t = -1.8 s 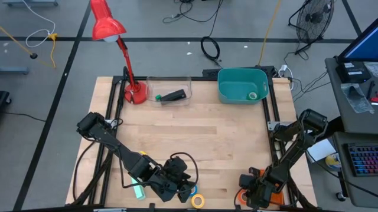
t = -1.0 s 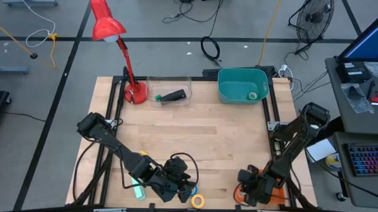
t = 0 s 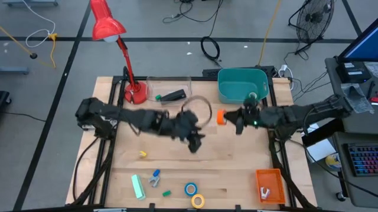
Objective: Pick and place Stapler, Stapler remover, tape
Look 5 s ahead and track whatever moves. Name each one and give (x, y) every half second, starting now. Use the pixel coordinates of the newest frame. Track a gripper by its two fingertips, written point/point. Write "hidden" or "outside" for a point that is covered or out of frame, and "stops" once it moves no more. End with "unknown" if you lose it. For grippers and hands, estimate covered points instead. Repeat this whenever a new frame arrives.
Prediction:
orange tape roll: (221, 117) (228, 104) (234, 91) (237, 87) (237, 89) stops
robot's left gripper: (202, 130)/(206, 136) (202, 102)/(204, 107) (197, 102)/(200, 107) (191, 99)/(193, 105) (191, 102)/(193, 108) (189, 101)/(192, 107) (181, 108)/(183, 115) (172, 123)/(175, 130) (169, 141)/(174, 146) (183, 162)/(189, 167) (183, 159)/(189, 164)
robot's right gripper: (223, 114)/(223, 114) (222, 94)/(222, 93) (237, 82)/(238, 81) (242, 85)/(243, 85) (240, 87)/(242, 86) (233, 79)/(238, 78) (228, 80)/(228, 79) (234, 107)/(232, 105) (244, 140)/(240, 137) (247, 154)/(246, 151) (268, 175)/(268, 175)

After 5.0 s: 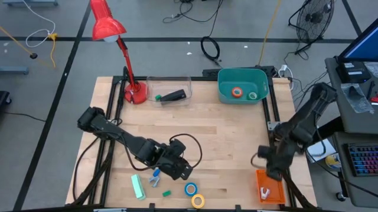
orange plastic basket: (270, 186) (270, 186) (270, 186) (269, 185) (266, 182) stops
white staple remover: (265, 193) (264, 193) (264, 193) (263, 192) (260, 189) stops
robot's left gripper: (183, 159)/(189, 164) (184, 159)/(190, 164) (185, 159)/(191, 163) (185, 158)/(191, 162) (186, 154)/(192, 159) (187, 152)/(192, 156) (187, 151)/(193, 156) (187, 151)/(193, 156) (188, 148)/(194, 153) (162, 151)/(166, 157) (143, 173)/(149, 179)
robot's right gripper: (268, 175)/(268, 175) (268, 182)/(268, 182) (263, 179)/(263, 179) (257, 179)/(257, 179) (251, 173)/(251, 173) (253, 158)/(253, 158) (254, 158)/(254, 158) (261, 161)/(261, 161) (260, 159)/(260, 159) (240, 159)/(240, 159) (232, 157)/(232, 155)

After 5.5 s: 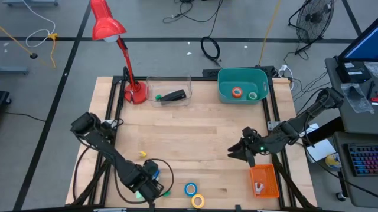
light blue staple remover: hidden hidden hidden hidden hidden (171, 163) (189, 154) (212, 144) (218, 138) (219, 135) (219, 135)
robot's left gripper: (145, 179)/(151, 184) (147, 176)/(153, 180) (146, 176)/(152, 180) (147, 177)/(152, 181) (151, 180)/(151, 180) (161, 169)/(161, 169) (185, 157)/(185, 157) (209, 144)/(209, 144) (212, 140)/(212, 140) stops
robot's right gripper: (228, 155)/(229, 151) (228, 155)/(228, 151) (228, 155)/(228, 151) (228, 155)/(228, 151) (228, 155)/(228, 151) (228, 155)/(228, 151) (232, 152)/(228, 148) (234, 150)/(230, 146) (232, 149)/(228, 144) (231, 146)/(227, 142) (230, 146)/(227, 141)

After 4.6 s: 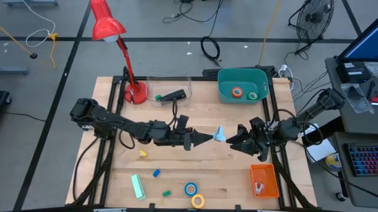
light blue staple remover: (219, 135) (219, 135) (219, 136) (219, 134) (227, 140) (228, 139) (228, 141) (224, 145) (219, 148) (217, 145) (217, 138)
robot's left gripper: (213, 138)/(213, 138) (213, 138)/(213, 138) (213, 139)/(213, 139) (213, 137)/(213, 137) (226, 146)/(226, 146) (228, 146)/(228, 146) (227, 150)/(227, 150) (225, 159)/(225, 159) (213, 157)/(213, 157) (214, 160)/(214, 160) (213, 161)/(213, 161)
robot's right gripper: (230, 146)/(227, 141) (230, 146)/(227, 141) (230, 145)/(226, 141) (230, 146)/(226, 141) (230, 146)/(226, 141) (231, 146)/(227, 142) (231, 148)/(227, 144) (233, 156)/(229, 153) (234, 158)/(230, 156) (233, 157)/(229, 154) (231, 155)/(228, 153)

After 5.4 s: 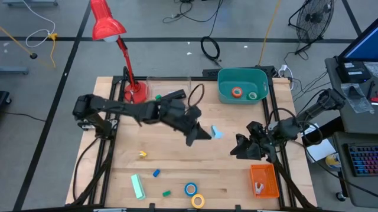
light blue staple remover: (216, 132) (214, 132) (211, 131) (209, 130) (209, 130) (209, 130) (209, 131) hidden hidden hidden hidden
robot's left gripper: (211, 137)/(211, 137) (201, 129)/(201, 129) (200, 126)/(200, 126) (204, 130)/(204, 130) (204, 131)/(204, 131) (204, 131)/(204, 131) (202, 133)/(201, 134) (180, 132)/(180, 132) (179, 133)/(179, 134) (177, 142)/(177, 142) (178, 142)/(178, 143)
robot's right gripper: (236, 156)/(231, 154) (238, 143)/(233, 141) (228, 138)/(225, 137) (220, 137)/(219, 135) (215, 134)/(213, 133) (212, 136)/(211, 134) (212, 135)/(212, 135) (215, 147)/(215, 147) (245, 177)/(245, 177) (266, 176)/(266, 176) (266, 179)/(266, 179)

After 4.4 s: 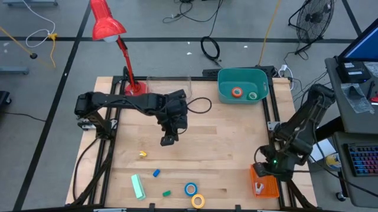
robot's left gripper: (178, 141)/(178, 141) (177, 143)/(177, 143) (178, 142)/(178, 142) (179, 142)/(179, 142) (185, 140)/(185, 141) (197, 148)/(197, 148) (191, 168)/(191, 169) (160, 166)/(160, 167) (154, 167)/(159, 174) (152, 169)/(157, 177) (150, 171)/(155, 178)
robot's right gripper: (264, 176)/(264, 176) (266, 178)/(266, 178) (268, 182)/(268, 182) (266, 182)/(269, 181) (244, 173)/(247, 173) (228, 146)/(229, 145) (230, 139)/(229, 137) (226, 140)/(225, 138) stops

